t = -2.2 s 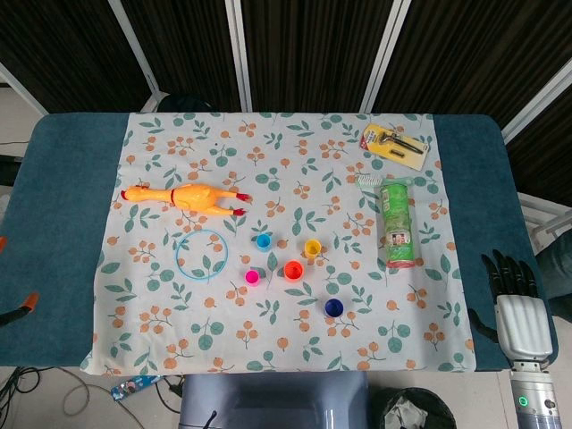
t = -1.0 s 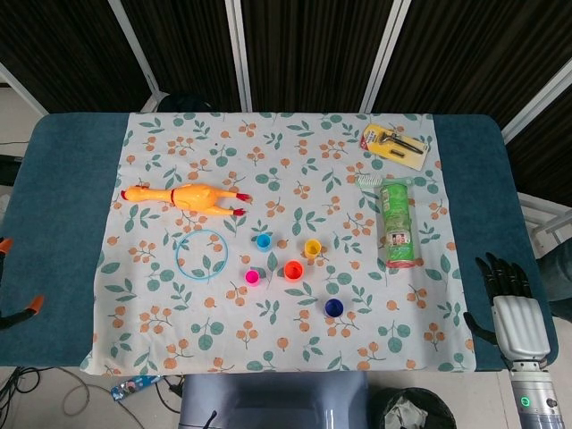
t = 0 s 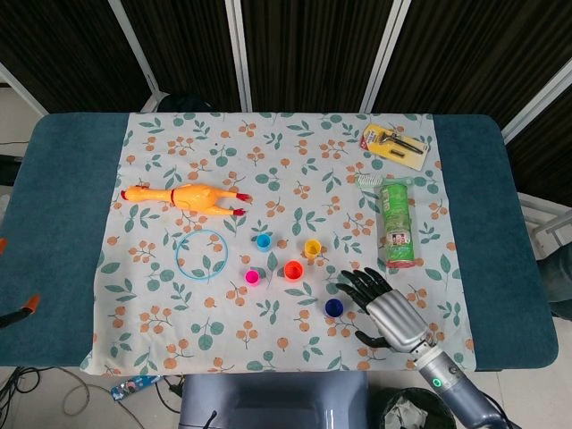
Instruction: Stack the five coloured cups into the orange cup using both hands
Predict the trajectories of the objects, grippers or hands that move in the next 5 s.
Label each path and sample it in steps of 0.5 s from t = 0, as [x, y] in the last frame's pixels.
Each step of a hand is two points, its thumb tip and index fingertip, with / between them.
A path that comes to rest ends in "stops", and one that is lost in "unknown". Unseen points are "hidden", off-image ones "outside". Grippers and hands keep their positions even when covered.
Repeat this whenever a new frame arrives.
dark blue cup: [333, 308] [333, 308] [333, 308] [334, 309] [334, 310] [334, 311] [328, 299] [315, 276] [301, 269] [294, 271] [292, 272]
right robot hand: [357, 333]/[337, 285] [345, 329]/[327, 290] [344, 325]/[329, 294] [343, 323]/[330, 296] [340, 322]/[330, 298] [338, 320]/[329, 299] [334, 308]/[325, 288] [320, 285]/[312, 264] [305, 279]/[297, 258] [299, 280]/[290, 259] [300, 278]/[290, 253]

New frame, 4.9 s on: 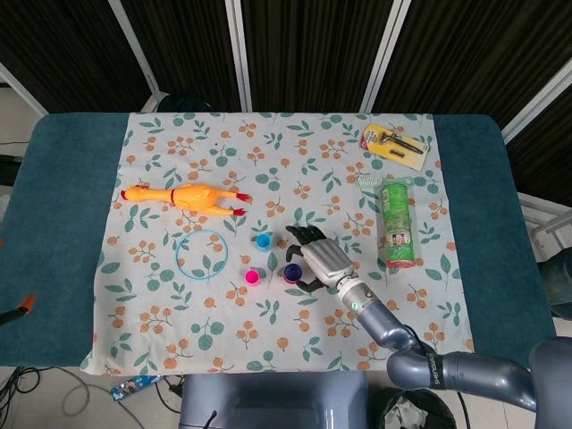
yellow cup: hidden [312, 248] [312, 249] [314, 251] [310, 250] [301, 254] [291, 276] [298, 270] [298, 273] [293, 270] [293, 270]
left robot hand: [33, 295]/[0, 240] [31, 292]/[0, 239] [32, 292]/[0, 239] [31, 292]/[0, 239] [31, 291]/[0, 238] [32, 291]/[0, 238] [33, 292]/[0, 238] [33, 292]/[0, 238] [32, 291]/[0, 237] [32, 291]/[0, 237] [47, 295]/[21, 239]
right robot hand: [298, 282]/[288, 261] [311, 263]/[299, 223] [317, 263]/[308, 235] [317, 261]/[312, 240] [313, 259]/[308, 240] [305, 263]/[299, 243] [296, 286]/[288, 265] [302, 280]/[295, 260] [302, 282]/[294, 263] [312, 273]/[295, 223] [401, 272]/[398, 216]

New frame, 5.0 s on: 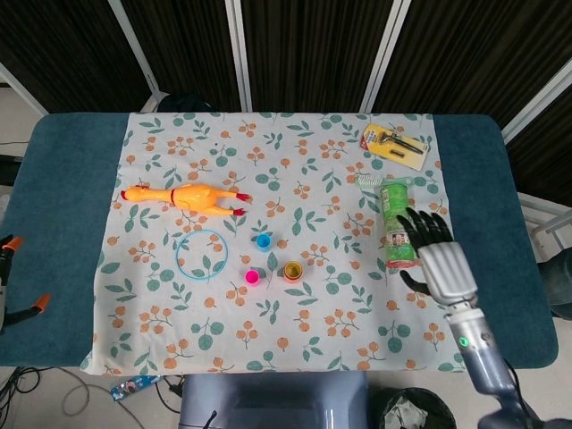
light blue cup: [264, 242] [264, 242] [264, 242] [264, 242] [264, 242] [264, 242] [264, 242] [265, 242] [283, 248] [293, 260] [294, 265]
left robot hand: [47, 295]/[21, 239] [127, 269]/[133, 220] [228, 262]/[245, 222] [261, 259]/[278, 224] [258, 257]/[273, 225] [256, 254]/[270, 227] [261, 251]/[273, 229] [263, 250]/[273, 230] [279, 256]/[290, 236] [289, 268]/[301, 248] [289, 273]/[302, 254]
right robot hand: [401, 272]/[398, 216] [451, 315]/[459, 260] [458, 311]/[468, 257] stops

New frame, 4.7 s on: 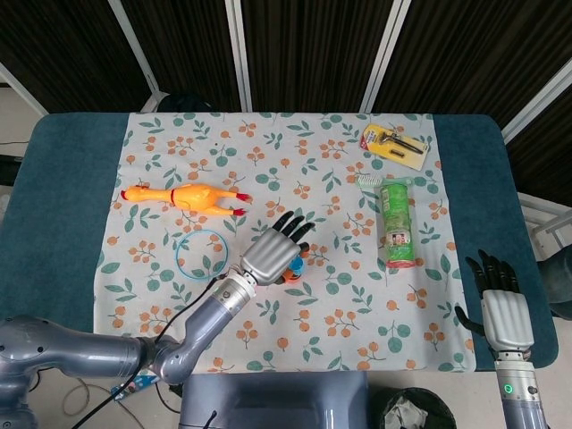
pink cup: hidden [252, 278] [252, 278] [252, 278] [252, 278] [252, 278] [252, 278] [254, 278] [260, 276] [284, 263] [294, 261]
left robot hand: [291, 273]/[304, 253] [288, 273]/[300, 255] [266, 274]/[284, 246] [243, 278]/[266, 243] [226, 289]/[247, 258] [239, 289]/[257, 264] [245, 287]/[261, 265] [248, 286]/[262, 267] [254, 282]/[267, 265] [279, 270]/[290, 252] [290, 269]/[302, 250]

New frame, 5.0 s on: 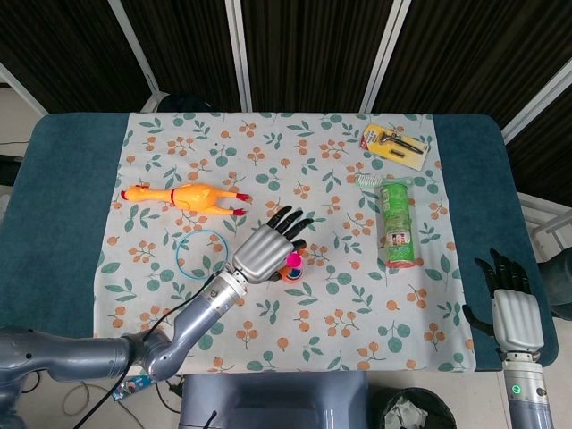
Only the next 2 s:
left robot hand: [290, 269]/[302, 250] [289, 273]/[301, 255] [282, 276]/[301, 249] [258, 266]/[279, 226] [171, 273]/[178, 221]

